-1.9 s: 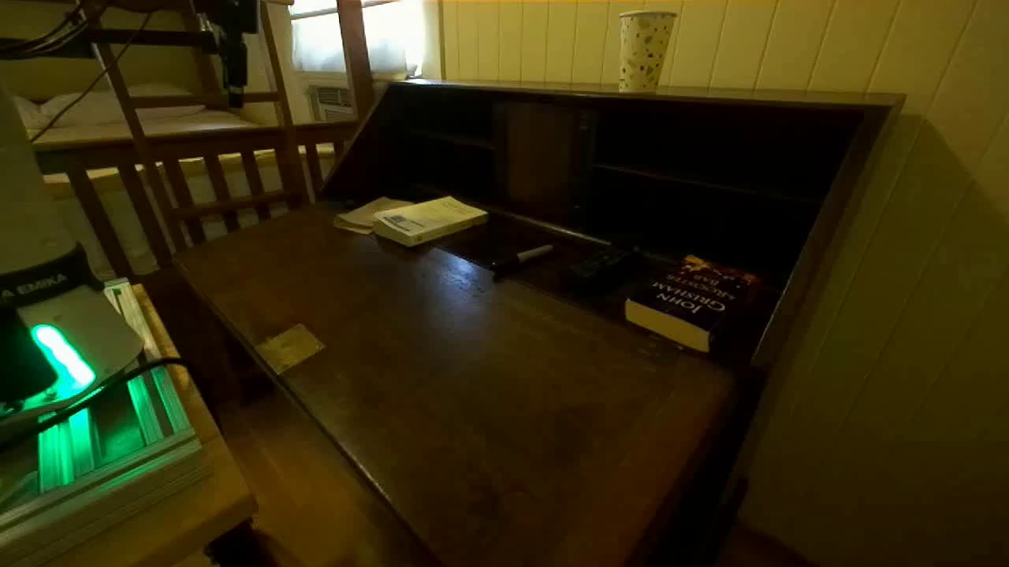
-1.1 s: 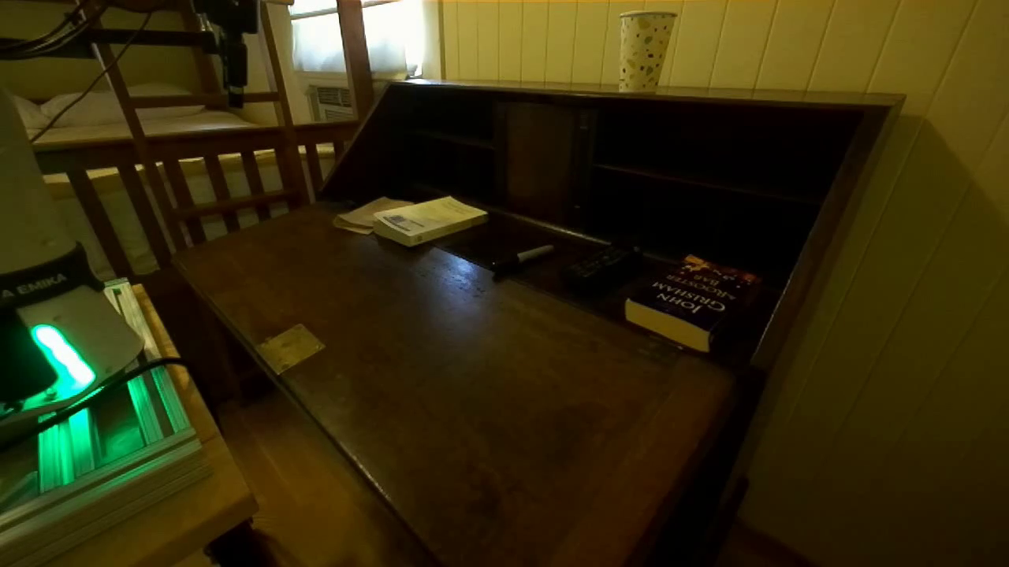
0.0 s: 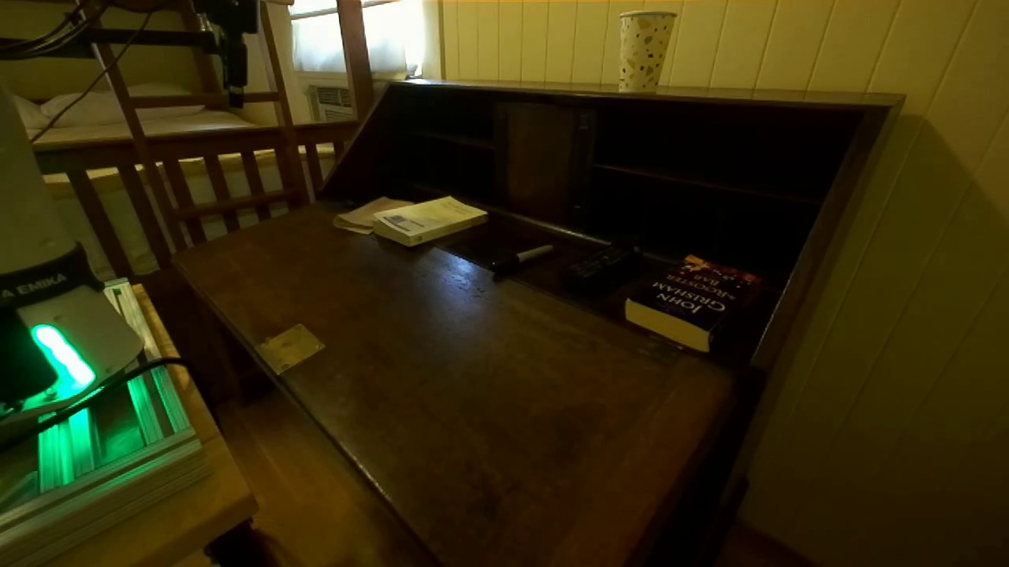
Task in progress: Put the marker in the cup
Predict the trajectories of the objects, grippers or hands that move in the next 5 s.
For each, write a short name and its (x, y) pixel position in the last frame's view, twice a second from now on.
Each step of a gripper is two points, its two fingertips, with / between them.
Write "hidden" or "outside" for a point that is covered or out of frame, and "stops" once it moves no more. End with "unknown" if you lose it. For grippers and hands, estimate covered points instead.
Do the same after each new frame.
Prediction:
gripper: (236, 102)/(231, 86) (238, 102)/(234, 86) (233, 97)/(233, 81) (224, 93)/(228, 77) (223, 94)/(228, 77) (219, 100)/(231, 83) (212, 89)/(226, 74) (212, 90)/(226, 75) (244, 90)/(243, 80) (296, 89)/(289, 79) (322, 106)/(319, 93)

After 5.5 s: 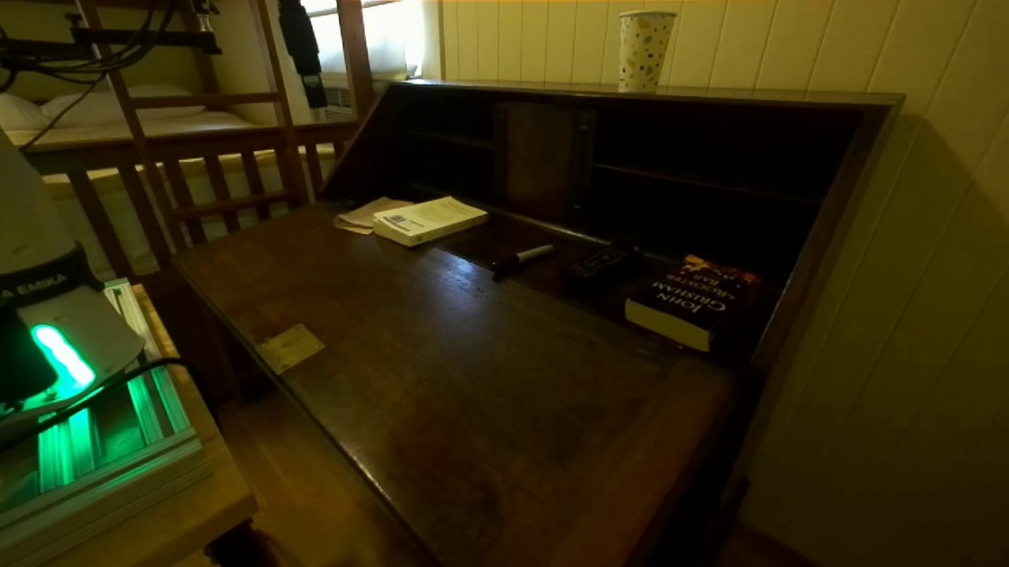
gripper: (322, 105)/(318, 93) (342, 124)/(336, 106) (389, 138)/(373, 120) (431, 161)/(411, 144) (475, 184)/(453, 167) (486, 184)/(463, 168) (499, 194)/(479, 178) (538, 215)/(515, 200) (560, 222)/(534, 208) (561, 232)/(535, 218) (558, 242)/(532, 228)

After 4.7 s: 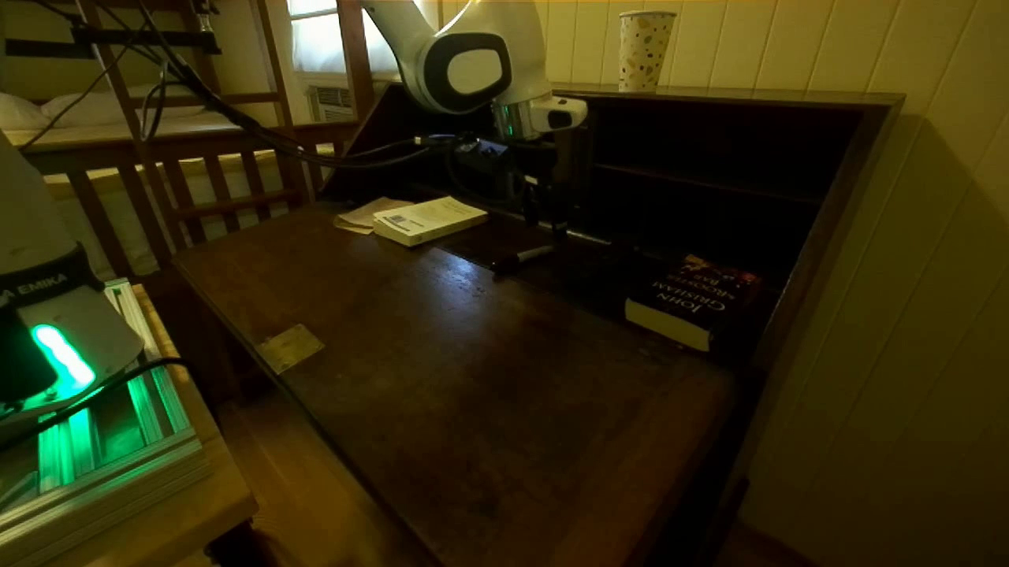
grey marker with black cap: (522, 258) (522, 258) (522, 258) (522, 257) (528, 250) (562, 199) (591, 137) (613, 87) (624, 65) (631, 46) (633, 11)
gripper: (560, 237)/(534, 223) (556, 245)/(531, 230) (552, 253)/(535, 242) (550, 253)/(545, 249) (557, 246)/(551, 243) (591, 193)/(585, 191) (623, 126)/(616, 127) (647, 61)/(638, 64) (651, 52)/(642, 55) (665, 17)/(655, 21) outside

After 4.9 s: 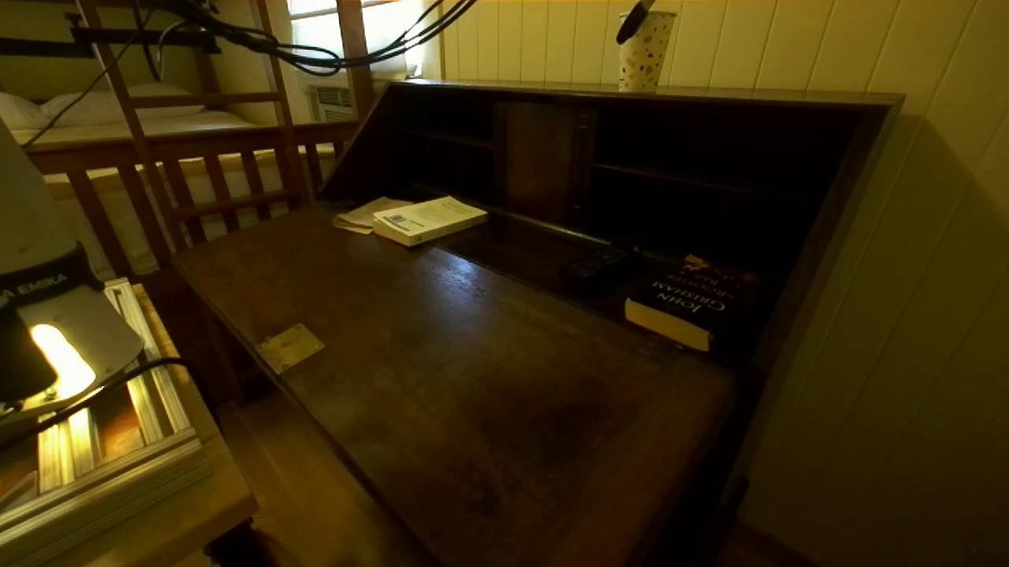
grey marker with black cap: (638, 14) (619, 2) (610, 0) (609, 0) hidden hidden hidden hidden hidden (638, 2) (638, 7)

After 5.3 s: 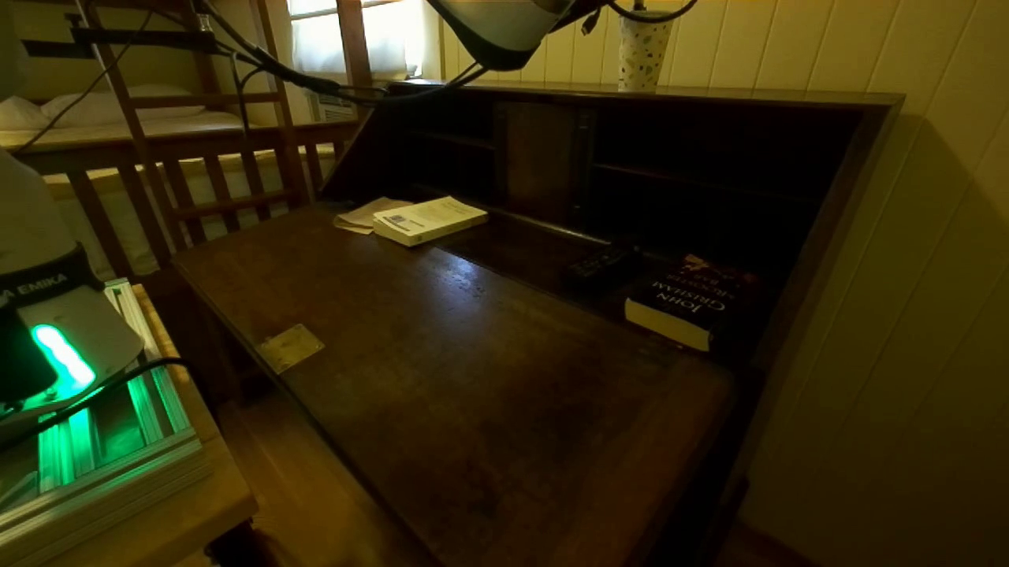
grey marker with black cap: (638, 11) (639, 17) (640, 23) (640, 30) (638, 38) stops

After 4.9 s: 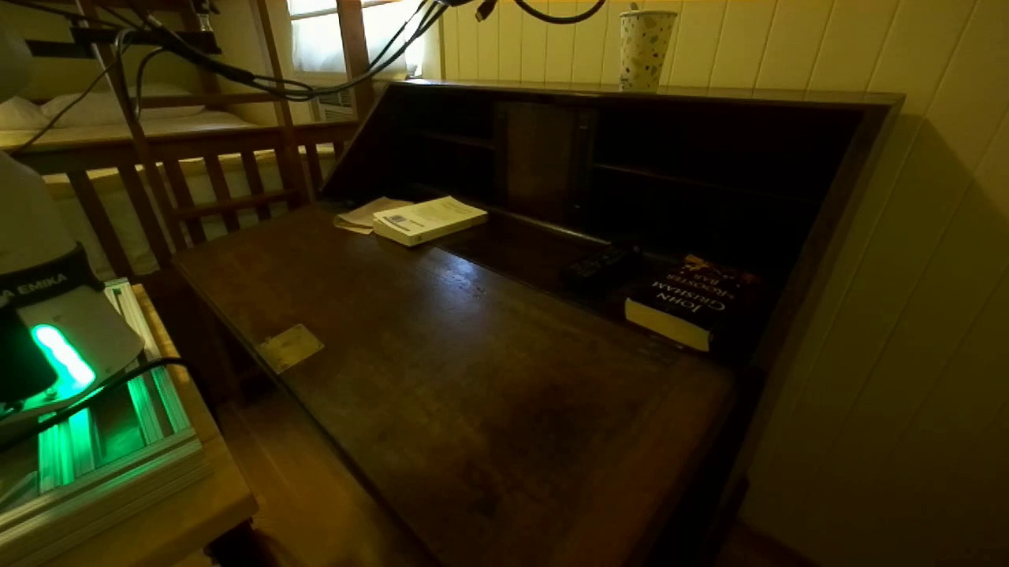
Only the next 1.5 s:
gripper: outside (568, 8)/(519, 12) (545, 23)/(497, 23) (524, 23)/(474, 21)

